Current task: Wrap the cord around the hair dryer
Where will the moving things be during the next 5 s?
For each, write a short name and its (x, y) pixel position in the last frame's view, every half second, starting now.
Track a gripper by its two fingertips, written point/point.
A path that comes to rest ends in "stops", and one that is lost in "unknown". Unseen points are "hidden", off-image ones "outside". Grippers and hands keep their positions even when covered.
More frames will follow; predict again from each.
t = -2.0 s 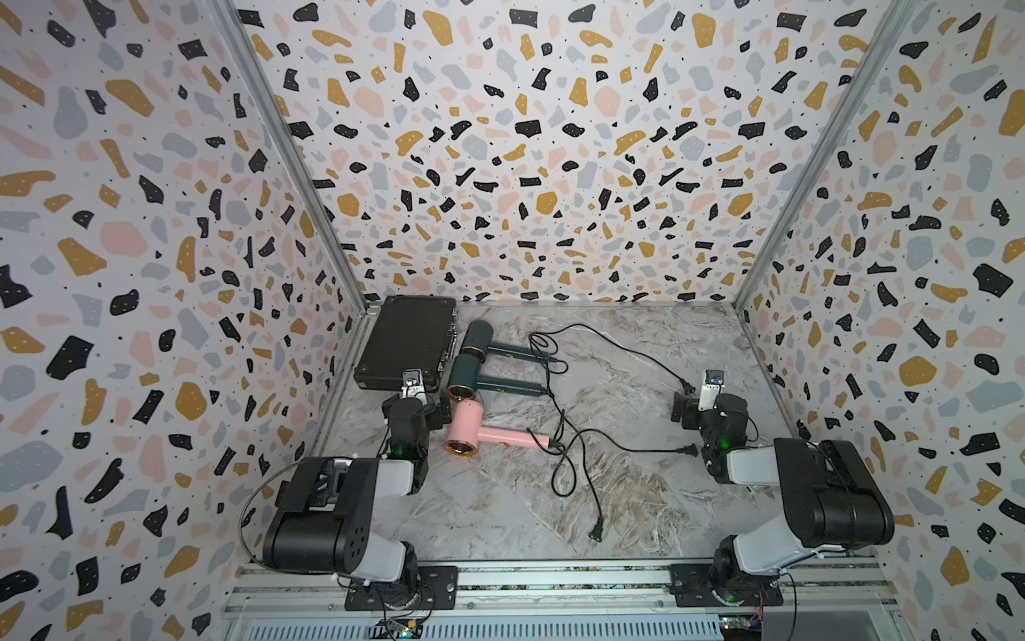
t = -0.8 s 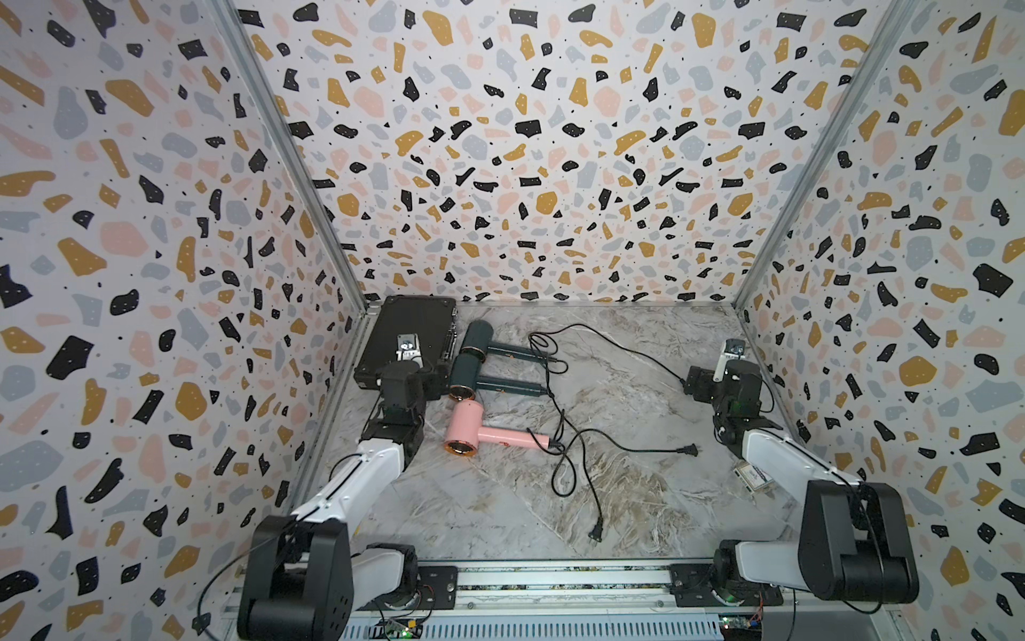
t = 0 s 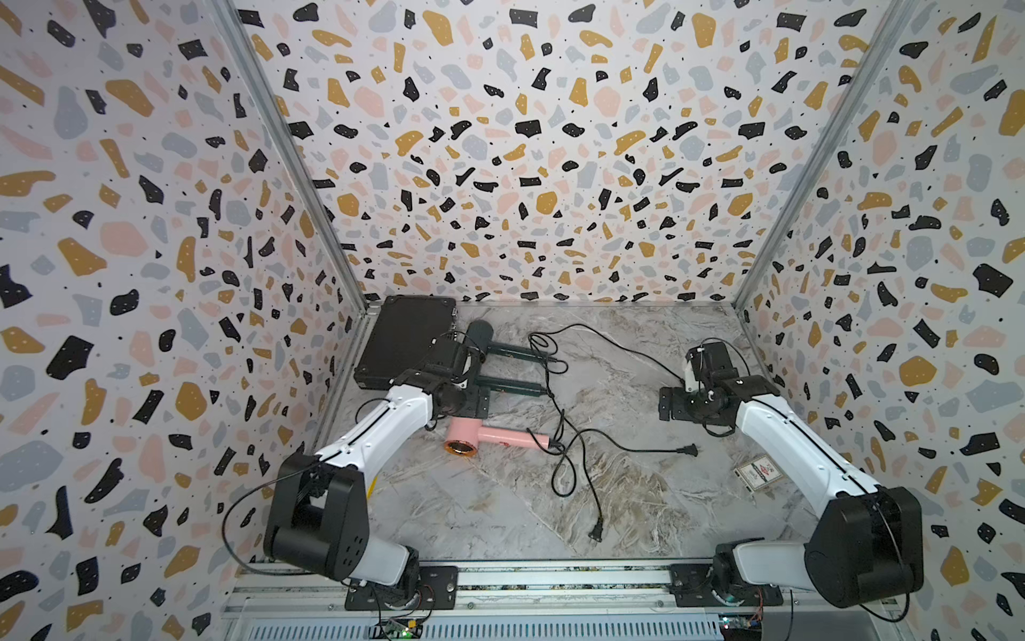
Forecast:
pink hair dryer: (485, 431) (485, 431) (485, 436) (481, 421) (476, 389) (491, 394) (493, 398) (482, 415) (473, 418) (479, 401) (492, 379)
black power cord: (588, 450) (588, 450) (588, 454) (584, 445) (573, 437) (571, 441) (576, 428) (597, 411) (608, 405) stops
left gripper: (476, 413)/(477, 394) (456, 421)/(484, 421) (455, 426)/(482, 426) (445, 407)/(472, 409) (437, 371)/(466, 375) (449, 377)/(480, 380) (451, 383)/(481, 385) (440, 399)/(468, 401) (435, 401)/(463, 403) (444, 392)/(464, 390) (460, 382)/(465, 372)
right gripper: (661, 417)/(663, 393) (660, 428)/(661, 402) (660, 428)/(661, 402) (627, 426)/(626, 407) (598, 425)/(592, 408) (571, 420)/(571, 399) (576, 407)/(576, 393) (597, 374)/(596, 364) (608, 362)/(608, 354) (608, 376)/(607, 368) (604, 396)/(602, 388)

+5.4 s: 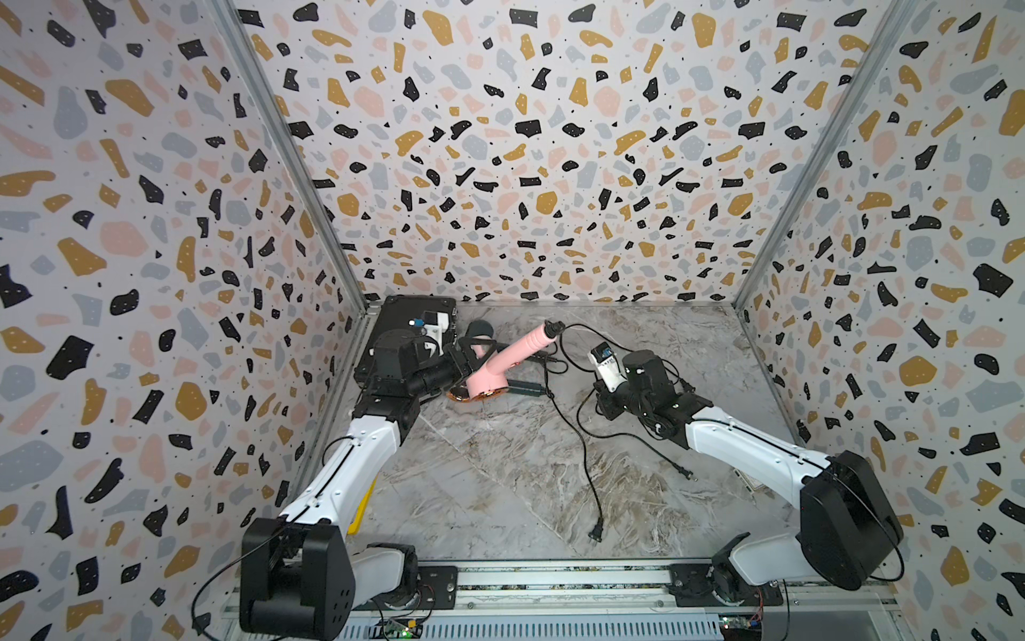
pink hair dryer: (503, 361) (482, 343) (466, 327) (475, 319) (482, 297) (485, 283) (485, 282) (486, 282) (483, 287) (473, 318) (490, 376)
black power cord: (602, 401) (591, 395) (581, 390) (577, 387) (569, 377) (563, 369) (561, 368) (561, 366) (563, 365) (565, 378) (581, 383)
left gripper: (472, 375)/(466, 357) (448, 355)/(449, 334) (430, 337)/(438, 313) (434, 329)/(450, 301) (436, 309)/(458, 277) (436, 295)/(461, 262) (436, 293)/(462, 261) (438, 292)/(463, 260) (437, 299)/(460, 270) (432, 335)/(449, 315) (447, 374)/(474, 369)
right gripper: (601, 412)/(597, 404) (601, 416)/(593, 403) (599, 420)/(588, 402) (589, 422)/(580, 403) (578, 423)/(570, 405) (579, 421)/(572, 402) (578, 421)/(571, 401) (570, 417)/(563, 399) (567, 395)/(562, 386) (578, 407)/(573, 399) (594, 382)/(589, 374)

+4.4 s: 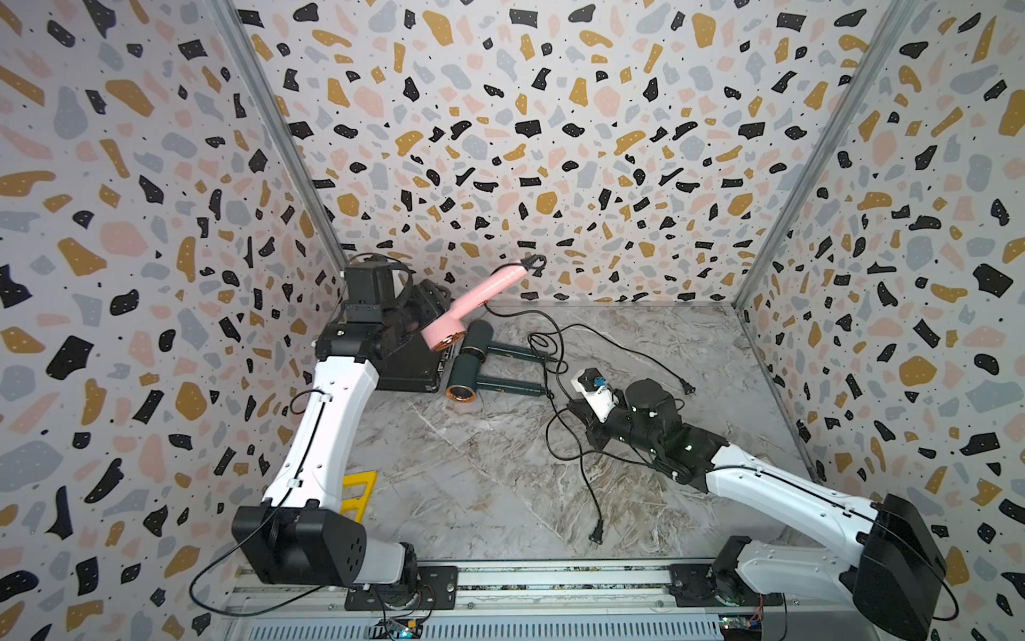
pink hair dryer: (469, 306) (486, 364) (493, 357) (489, 319) (484, 353) (486, 384) (503, 388) (514, 390) (511, 376) (509, 354) (509, 344)
black power cord: (562, 377) (578, 382) (580, 380) (573, 376) (579, 398) (585, 421) (586, 424) (585, 425) (580, 412) (579, 396) (583, 392)
left gripper: (429, 327)/(444, 304) (444, 366)/(469, 358) (454, 364)/(478, 355) (458, 345)/(474, 327) (450, 365)/(472, 355) (448, 381)/(475, 378) (467, 379)/(495, 377) (478, 377)/(507, 376) (475, 363)/(505, 358) (469, 341)/(503, 331) (467, 332)/(501, 321)
right gripper: (575, 412)/(570, 404) (591, 387)/(586, 379) (597, 389)/(593, 381) (599, 409)/(596, 401) (603, 424)/(600, 416) (603, 433)/(600, 425) (594, 419)/(589, 409) (593, 425)/(583, 410) (608, 448)/(598, 432) stops

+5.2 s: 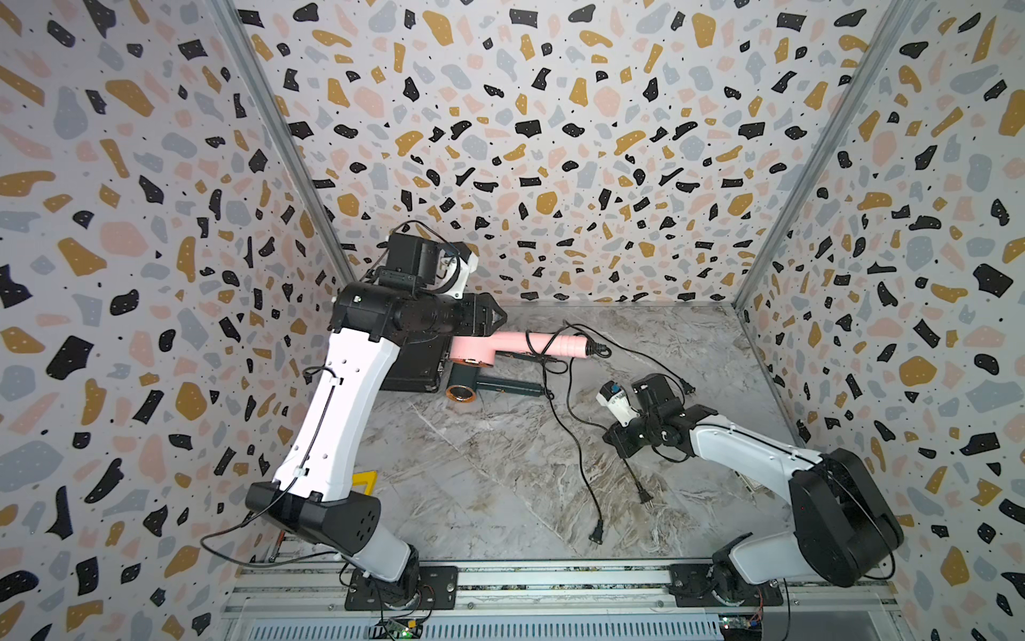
pink hair dryer: (509, 343) (497, 359) (525, 394) (520, 380) (514, 367) (499, 366) (496, 370) (503, 380) (511, 391) (519, 402) (506, 382)
black power cord: (585, 393) (561, 401) (570, 383) (576, 384) (579, 384) (558, 380) (545, 378) (549, 376) (560, 371) (570, 367) (569, 373)
left gripper: (468, 332)/(501, 322) (458, 359)/(484, 353) (487, 378)/(514, 381) (480, 371)/(507, 369) (472, 366)/(499, 360) (459, 374)/(482, 364) (456, 380)/(480, 371) (463, 386)/(488, 379) (472, 391)/(497, 387) (481, 396)/(506, 394) (466, 388)/(489, 380)
right gripper: (613, 445)/(607, 437) (586, 444)/(580, 436) (601, 365)/(596, 357) (607, 398)/(602, 390) (612, 429)/(605, 420) (598, 445)/(592, 437) (588, 438)/(582, 431) (589, 404)/(584, 397) (596, 360)/(592, 353) (604, 317)/(599, 309) (601, 373)/(595, 365)

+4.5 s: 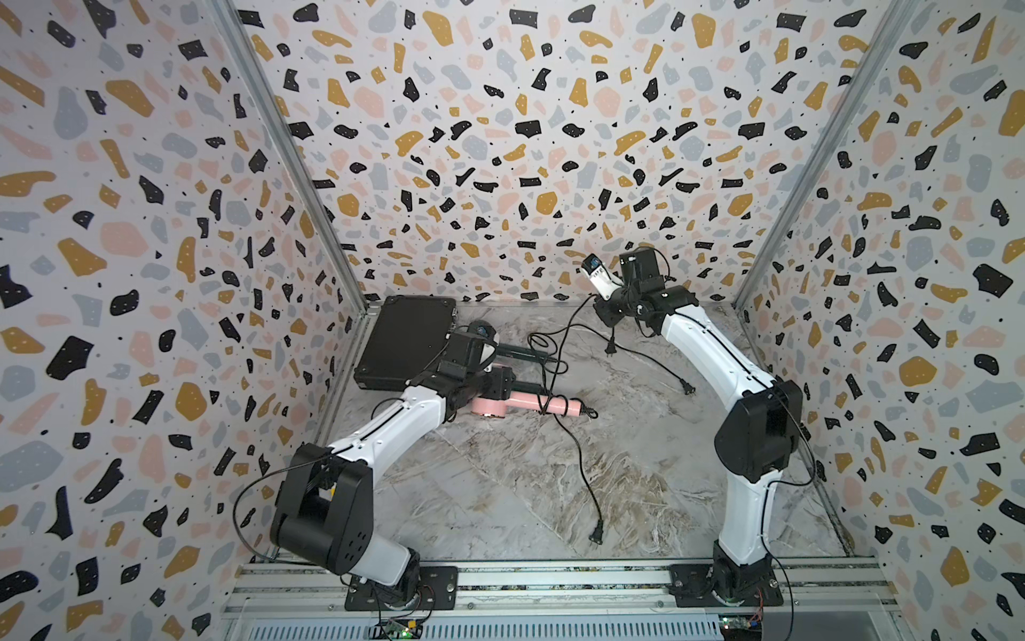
pink hair dryer: (519, 402) (506, 382) (493, 362) (496, 376) (503, 385) (515, 397) (527, 412) (533, 421) (540, 431) (543, 423) (530, 413)
black power cord: (570, 367) (569, 373) (569, 380) (561, 384) (559, 384) (570, 388) (585, 397) (578, 409) (572, 421) (580, 410) (574, 408)
left gripper: (481, 396)/(506, 394) (466, 388)/(489, 380) (452, 380)/(471, 365) (457, 386)/(480, 376) (466, 387)/(493, 383) (478, 392)/(506, 391) (490, 401)/(517, 401) (496, 406)/(523, 406) (503, 412)/(528, 412) (506, 409)/(536, 407) (491, 411)/(516, 404)
right gripper: (604, 317)/(599, 309) (601, 373)/(595, 365) (597, 428)/(591, 420) (587, 422)/(581, 414) (581, 402)/(575, 395) (590, 385)/(584, 379) (607, 378)/(601, 372) (592, 387)/(585, 381) (577, 396)/(570, 389) (580, 383)/(573, 377) (580, 401)/(573, 394)

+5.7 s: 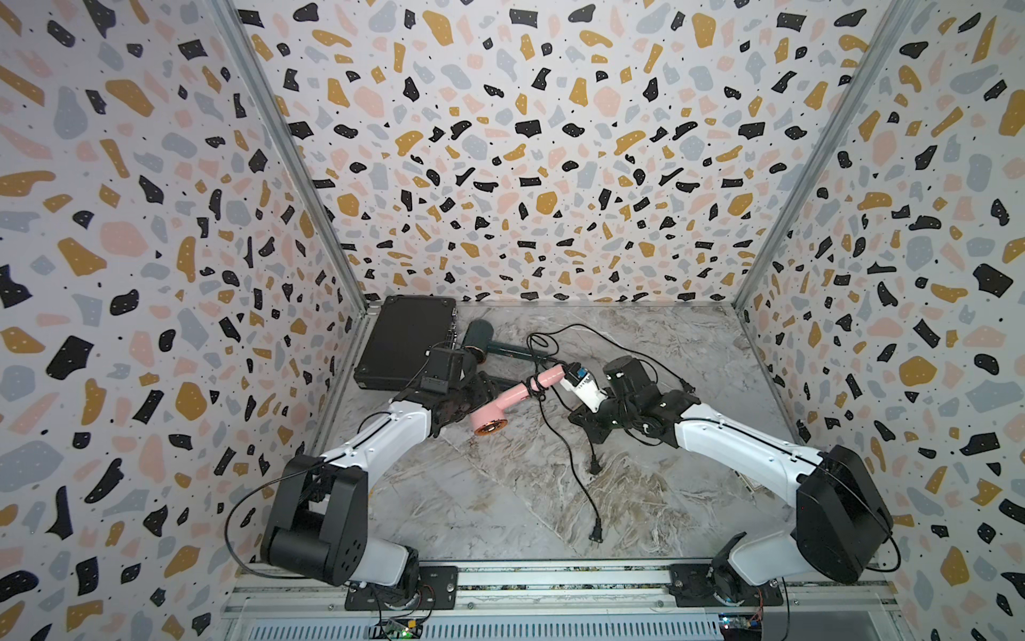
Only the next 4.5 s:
pink hair dryer: (511, 399) (515, 406) (520, 414) (526, 424) (535, 443) (541, 423) (540, 402) (530, 395) (525, 401) (519, 406)
black power cord: (565, 405) (571, 415) (576, 425) (579, 435) (577, 444) (578, 419) (571, 388) (562, 378) (561, 387) (559, 402)
left gripper: (469, 413)/(489, 399) (474, 411)/(496, 403) (480, 409)/(504, 407) (486, 410)/(513, 412) (495, 424)/(525, 423) (499, 419)/(528, 410) (495, 416)/(517, 399) (486, 416)/(506, 398) stops

